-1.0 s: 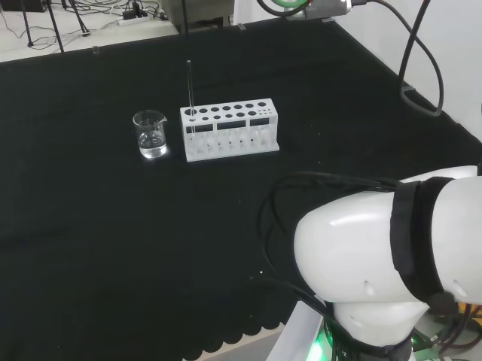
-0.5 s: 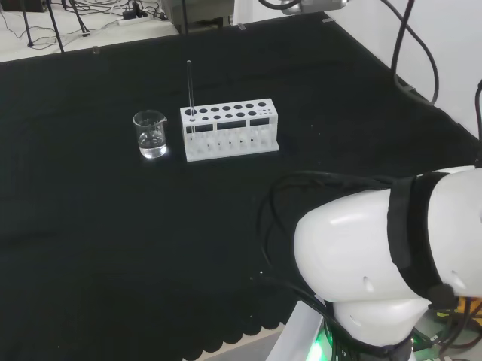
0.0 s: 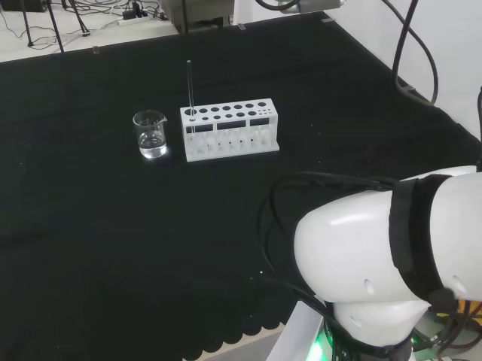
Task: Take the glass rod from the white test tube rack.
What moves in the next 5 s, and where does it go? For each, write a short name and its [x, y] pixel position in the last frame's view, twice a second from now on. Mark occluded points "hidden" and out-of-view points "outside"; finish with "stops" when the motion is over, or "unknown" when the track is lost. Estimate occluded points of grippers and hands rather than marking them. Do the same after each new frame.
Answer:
robot's hand: outside outside outside outside outside outside [184, 9] [185, 23] [190, 40] [193, 54] [191, 61]

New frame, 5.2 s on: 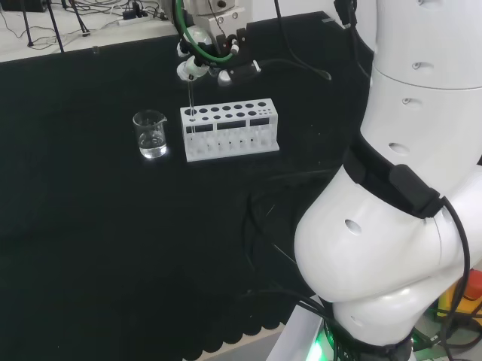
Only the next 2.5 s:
clear glass rod: [191, 100] [191, 100] [191, 100] [192, 100] [190, 96] [188, 79]
robot's hand: [194, 65] [206, 73] [204, 75] [197, 71] [201, 68] [201, 45]

